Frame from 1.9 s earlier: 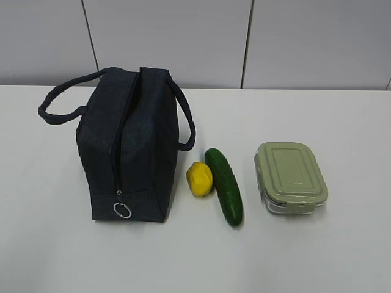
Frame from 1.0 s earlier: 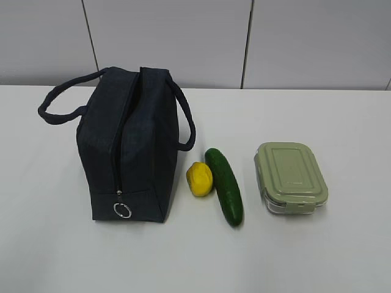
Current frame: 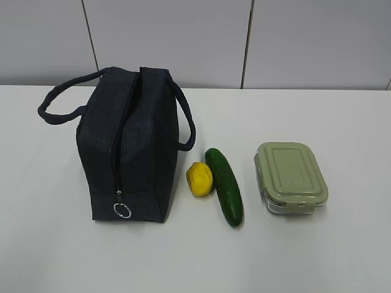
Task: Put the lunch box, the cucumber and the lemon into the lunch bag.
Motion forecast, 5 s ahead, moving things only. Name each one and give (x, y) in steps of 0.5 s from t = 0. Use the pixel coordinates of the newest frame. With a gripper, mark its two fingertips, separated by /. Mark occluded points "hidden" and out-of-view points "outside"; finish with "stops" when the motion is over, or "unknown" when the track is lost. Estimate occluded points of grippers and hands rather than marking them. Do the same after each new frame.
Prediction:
robot's right gripper: outside (385, 184)/outside (353, 157)/(375, 164) (339, 143)/(350, 156) (340, 161)/(352, 171) (337, 154)/(351, 167) (329, 149)/(344, 165) (318, 160)/(332, 176) (305, 164)/(318, 179) (298, 165)/(311, 179) (293, 168)/(306, 181)

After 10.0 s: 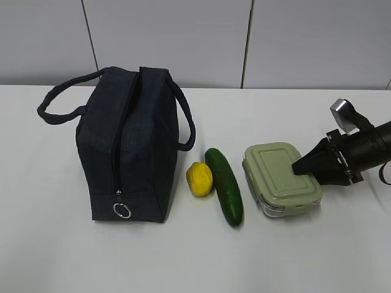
green-lidded lunch box: (282, 179) (282, 179) (282, 179) (282, 178) (283, 178) (285, 175) (285, 173) (285, 173) (285, 172) (286, 170) (286, 168)
robot's right gripper: (295, 174)/(303, 183) (295, 174)/(303, 183) (295, 174)/(303, 183) (295, 173)/(303, 183) (295, 171)/(304, 181) (297, 167)/(306, 176) (296, 165)/(305, 175) (296, 165)/(305, 174) (296, 163)/(305, 173) (298, 159)/(307, 168) (298, 159)/(307, 168)

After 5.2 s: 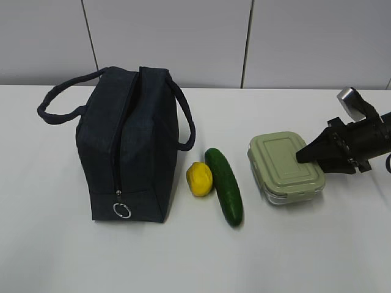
dark navy lunch bag: (128, 145) (128, 145) (128, 145) (128, 145) (128, 145) (128, 145) (128, 145) (128, 145) (128, 145) (130, 146) (147, 152)
green-lidded lunch box: (287, 167) (287, 167) (287, 164) (288, 154) (289, 141) (290, 126) (285, 117) (269, 114) (255, 93) (241, 76) (222, 58)
robot's left gripper: outside outside outside outside outside outside (4, 115)/(29, 111) (49, 89)/(71, 84) (88, 110)/(106, 102) (105, 111)/(117, 106) (139, 124)/(139, 124)
robot's right gripper: (298, 159)/(307, 168) (298, 158)/(306, 167) (299, 155)/(307, 164) (299, 149)/(307, 158) (300, 135)/(308, 145) (302, 119)/(310, 130) (301, 110)/(309, 122) (281, 106)/(288, 118) (268, 85)/(275, 98) (257, 70)/(263, 84) (237, 53)/(242, 70)

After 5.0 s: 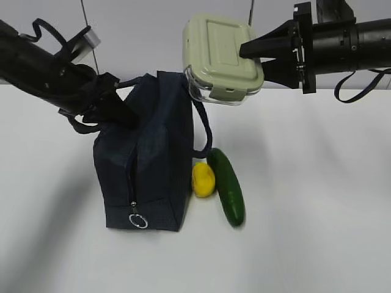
dark navy lunch bag: (147, 153) (156, 149) (153, 144) (149, 130) (138, 113) (126, 106) (128, 106) (142, 113) (155, 113) (157, 121) (154, 126)
green-lidded lunch box: (223, 59) (208, 44) (199, 38) (191, 42) (192, 58) (196, 78) (199, 87) (192, 95) (183, 101) (173, 110) (167, 115)
yellow lemon: (203, 179) (221, 184) stops
green cucumber: (227, 186) (257, 180) (248, 182) stops
robot's left gripper: (136, 125)/(136, 125) (143, 116)/(143, 116) (140, 114)/(140, 114) (136, 97)/(136, 97) (132, 71)/(132, 71) (133, 68)/(133, 68) (138, 66)/(138, 66) (158, 71)/(158, 71) (170, 71)/(170, 71) (173, 87)/(173, 87) (168, 88)/(168, 88)
robot's right gripper: (240, 53)/(245, 70) (227, 37)/(231, 56) (213, 28)/(217, 49) (210, 29)/(215, 50) (209, 52)/(215, 70) (212, 72)/(220, 86) (215, 78)/(224, 91) (202, 90)/(211, 103) (192, 92)/(201, 105) (189, 105)/(199, 118) (175, 108)/(185, 120)

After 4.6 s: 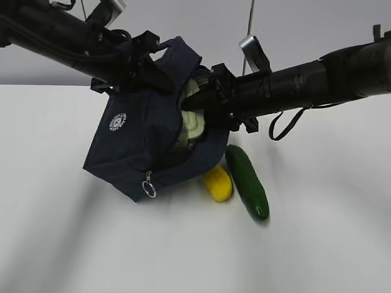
dark navy lunch bag: (156, 124) (153, 127) (150, 129) (152, 129) (153, 129) (154, 129) (157, 132) (162, 136) (151, 136) (141, 138) (131, 140)
green-lidded lunch box: (170, 114) (166, 115) (162, 117) (163, 117) (163, 117) (162, 122) (161, 139) (159, 155) (148, 153) (140, 153) hidden
yellow lemon: (217, 183) (220, 184) (222, 184) (222, 184) (222, 184) (222, 184) (226, 187) (235, 192) stops
green cucumber: (247, 182) (247, 182) (247, 182) (247, 182) (247, 182) (247, 182) (250, 182) (256, 182) stops
robot's left gripper: (173, 90)/(173, 90) (162, 87)/(162, 87) (161, 89)/(161, 89) (163, 90)/(163, 90) (164, 88)/(164, 88) (165, 89)/(165, 89) (165, 90)/(165, 90) (160, 88)/(160, 88) (139, 95)/(139, 95) (129, 108)/(129, 107) (119, 113)/(119, 113)
robot's right gripper: (184, 105)/(194, 118) (175, 110)/(185, 121) (175, 111)/(185, 122) (176, 110)/(186, 122) (176, 110)/(186, 121) (175, 109)/(186, 121) (172, 104)/(184, 118) (169, 89)/(179, 104) (182, 77)/(190, 91) (201, 105)/(213, 113) (240, 119)/(257, 120)

